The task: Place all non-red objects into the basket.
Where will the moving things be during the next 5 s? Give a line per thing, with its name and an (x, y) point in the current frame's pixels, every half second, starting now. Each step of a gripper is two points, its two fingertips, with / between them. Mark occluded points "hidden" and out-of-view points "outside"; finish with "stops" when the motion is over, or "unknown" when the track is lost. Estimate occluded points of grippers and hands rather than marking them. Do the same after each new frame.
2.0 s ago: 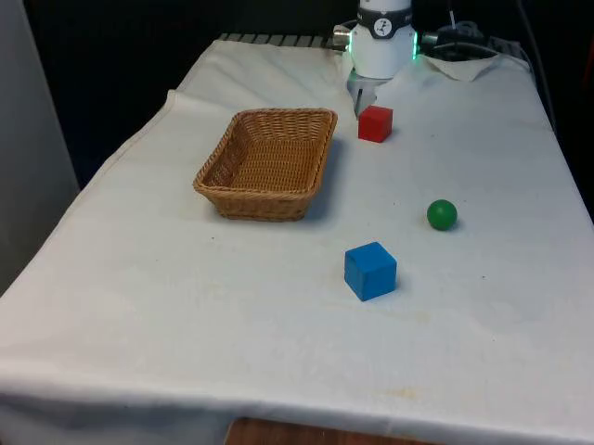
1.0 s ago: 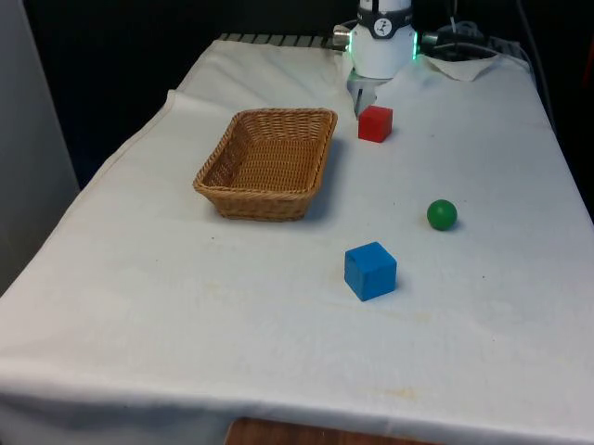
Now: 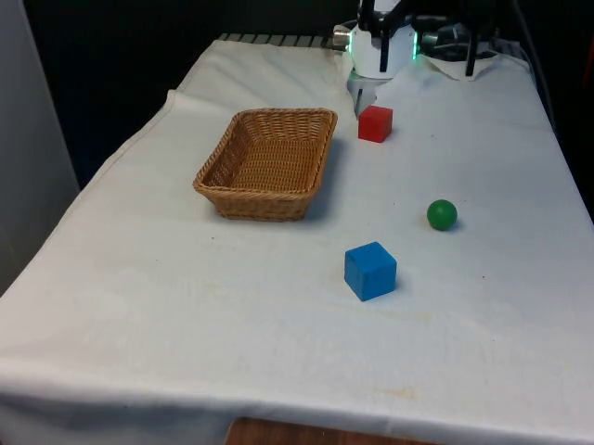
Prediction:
black two-finger gripper: (383, 70)/(469, 74) (383, 108)/(468, 114) (383, 148)/(464, 159) (374, 186)/(450, 201) (363, 216)/(432, 236) (360, 235)/(422, 260) (365, 233)/(429, 258) (361, 232)/(424, 259) (355, 231)/(416, 260) (354, 238)/(410, 271) (349, 248)/(402, 284)

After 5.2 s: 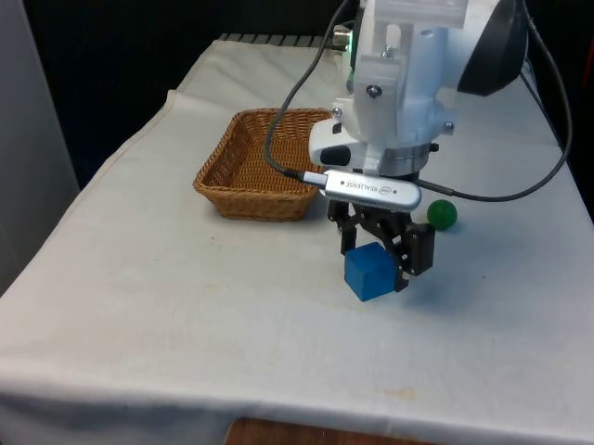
blue cube: (370, 271) (371, 273) (370, 254) (368, 219) (368, 189) (368, 167) (364, 155) (353, 149) (341, 142) (328, 139) (306, 142)
black two-finger gripper: (346, 253)/(399, 289) (353, 258)/(390, 288) (355, 238)/(386, 265) (352, 204)/(386, 230) (350, 175)/(386, 199) (348, 154)/(386, 175) (344, 144)/(383, 163) (333, 140)/(371, 155) (321, 136)/(359, 147) (309, 133)/(345, 144) (287, 132)/(322, 146)

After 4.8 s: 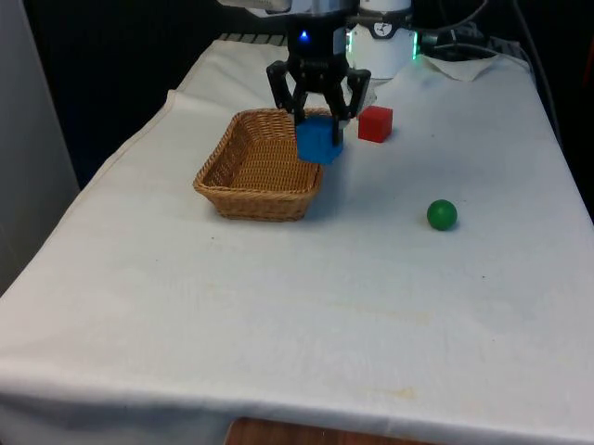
blue cube: (319, 140) (285, 145) (265, 155) (262, 170) (261, 175) stops
black two-finger gripper: (301, 132)/(336, 145) (267, 133)/(301, 149) (248, 146)/(280, 162) (245, 161)/(277, 177) (237, 164)/(282, 174) (235, 149)/(285, 158) (238, 127)/(294, 134) (253, 107)/(314, 110) (281, 102)/(346, 104) (316, 103)/(383, 105) (352, 115)/(420, 118)

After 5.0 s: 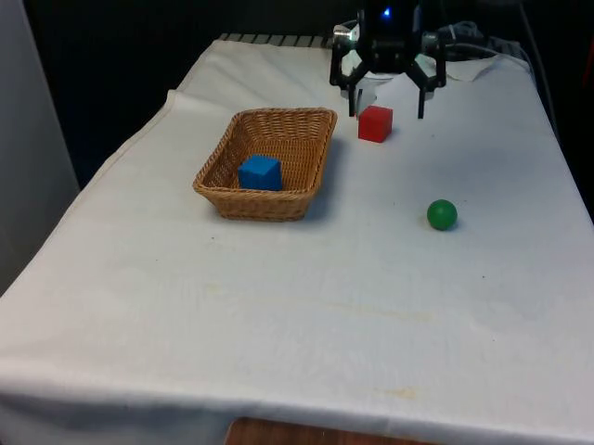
green ball: (442, 215) (442, 215) (442, 215) (442, 215) (442, 215) (442, 215) (445, 215) (432, 195) (418, 175) (403, 156) (379, 141)
black two-finger gripper: (352, 115)/(420, 118) (391, 133)/(461, 134) (410, 158)/(480, 158) (420, 183)/(489, 183) (416, 205)/(483, 204) (414, 214)/(479, 213) (428, 222)/(463, 221) (415, 202)/(450, 201) (401, 182)/(437, 182) (386, 164)/(421, 164) (363, 148)/(396, 148)

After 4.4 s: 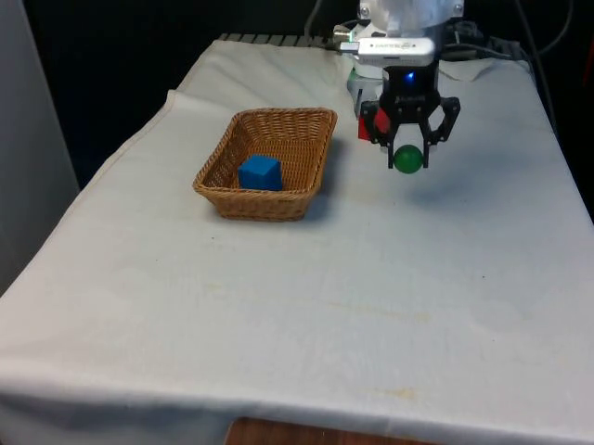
green ball: (407, 159) (384, 144) (360, 128) (338, 115) (318, 109) (302, 111) (289, 123) (280, 131) (275, 142) (260, 147) (251, 147)
black two-finger gripper: (391, 167)/(426, 167) (368, 152)/(401, 151) (344, 136)/(377, 135) (324, 123)/(355, 121) (303, 118)/(334, 116) (288, 119)/(318, 118) (275, 130)/(304, 130) (266, 137)/(295, 139) (256, 136)/(300, 139) (251, 131)/(304, 134) (257, 115)/(312, 115)

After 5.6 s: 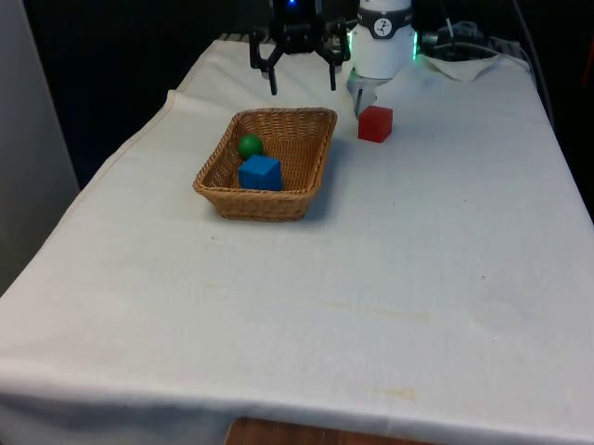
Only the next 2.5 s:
black two-finger gripper: (274, 94)/(333, 89) (290, 83)/(351, 76) (319, 82)/(381, 73) (336, 84)/(399, 75) (343, 87)/(407, 80) (351, 90)/(415, 85)

